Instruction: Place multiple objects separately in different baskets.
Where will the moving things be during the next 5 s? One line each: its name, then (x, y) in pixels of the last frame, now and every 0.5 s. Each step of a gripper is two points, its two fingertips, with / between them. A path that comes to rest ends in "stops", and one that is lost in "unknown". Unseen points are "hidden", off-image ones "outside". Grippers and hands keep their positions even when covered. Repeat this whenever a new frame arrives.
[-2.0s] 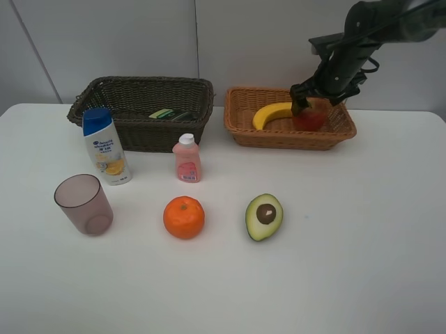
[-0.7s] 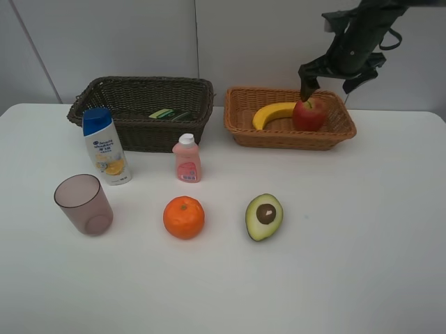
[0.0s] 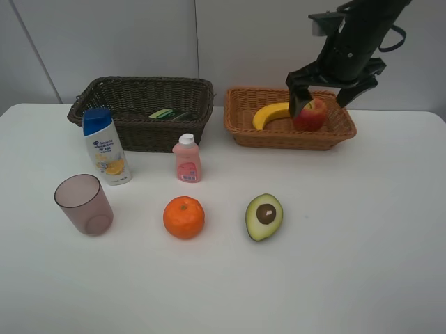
avocado half: (264, 217) (264, 217) (264, 217) (264, 217) (264, 217) (264, 217) (263, 218) (263, 219) (263, 220) (264, 220) (275, 183)
right gripper: (293, 117)/(341, 107) (270, 162)/(320, 150) (246, 183)/(299, 175) (230, 201)/(284, 195) (233, 216)/(285, 209) (233, 223)/(284, 216) (241, 225)/(282, 218) (242, 225)/(282, 218) (242, 227)/(282, 219) (242, 227)/(283, 217) (254, 190)/(293, 180)

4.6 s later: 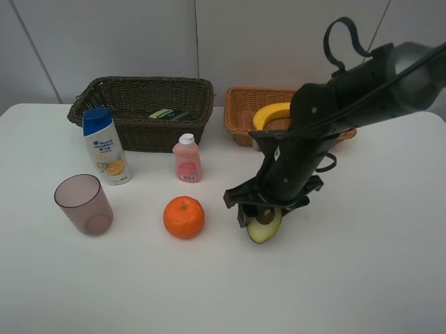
avocado half: (264, 220) (279, 169) (294, 119) (292, 106) (284, 105) (279, 108) (280, 110) (279, 113) (276, 118) stops
right gripper: (242, 227)/(284, 216) (258, 176)/(296, 166) (274, 124)/(309, 115) (275, 111)/(305, 103) (272, 109)/(296, 104) (268, 111)/(291, 106) (269, 113)/(292, 108) (267, 114)/(294, 108) (263, 113)/(299, 105) (266, 105)/(300, 97) (270, 94)/(302, 84)

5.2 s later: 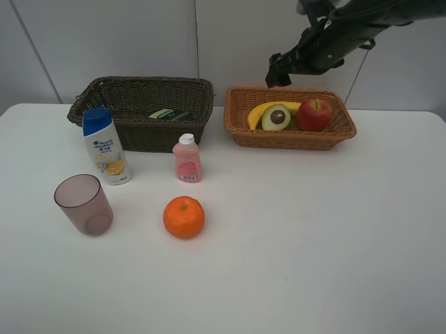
right gripper: (273, 87)/(304, 75) (307, 85)/(354, 68) (365, 130)/(411, 116) (406, 177)/(445, 168) outside outside outside outside outside outside outside

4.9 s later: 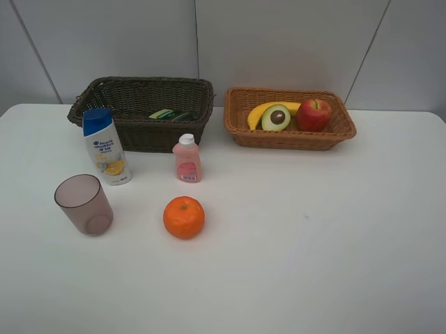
white shampoo bottle with blue cap: (106, 147) (106, 147) (106, 147) (106, 147) (106, 147) (106, 147) (106, 147) (106, 147) (106, 147) (106, 147) (104, 137)
left gripper: outside outside outside outside outside (68, 111)/(69, 98) (90, 129)/(88, 114) (112, 148)/(106, 131) (120, 155)/(113, 139) (118, 151)/(112, 140) (115, 140)/(111, 129)

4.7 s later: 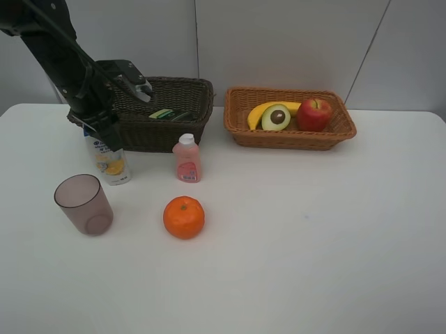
white shampoo bottle with blue cap: (106, 147) (102, 130) (97, 113) (93, 96) (83, 70) (84, 62) (99, 79) (106, 85) (107, 86) (109, 91) (113, 98)
left gripper: (117, 150)/(112, 140) (114, 131)/(110, 121) (111, 112)/(107, 101) (108, 92)/(104, 82) (99, 67)/(96, 57) (99, 61)/(99, 51) (113, 78)/(116, 69) (118, 83)/(124, 76) (119, 83)/(125, 76) (120, 85)/(124, 77) (122, 88)/(124, 78)

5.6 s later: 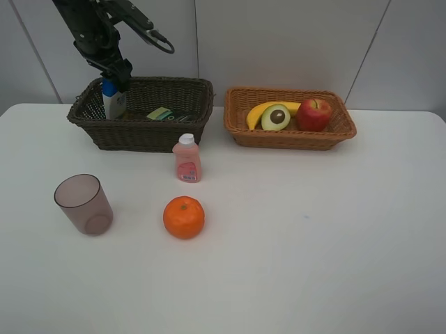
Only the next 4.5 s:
white shampoo bottle with blue cap: (114, 102) (123, 110) (130, 115) (136, 119) stops
left gripper: (123, 92)/(125, 81) (133, 103)/(137, 89) (137, 94)/(140, 80) (149, 88)/(150, 74) (180, 98)/(184, 85) (182, 119)/(188, 106) (183, 140)/(193, 128) (184, 156)/(196, 143) (183, 167)/(195, 151) (182, 178)/(195, 159)

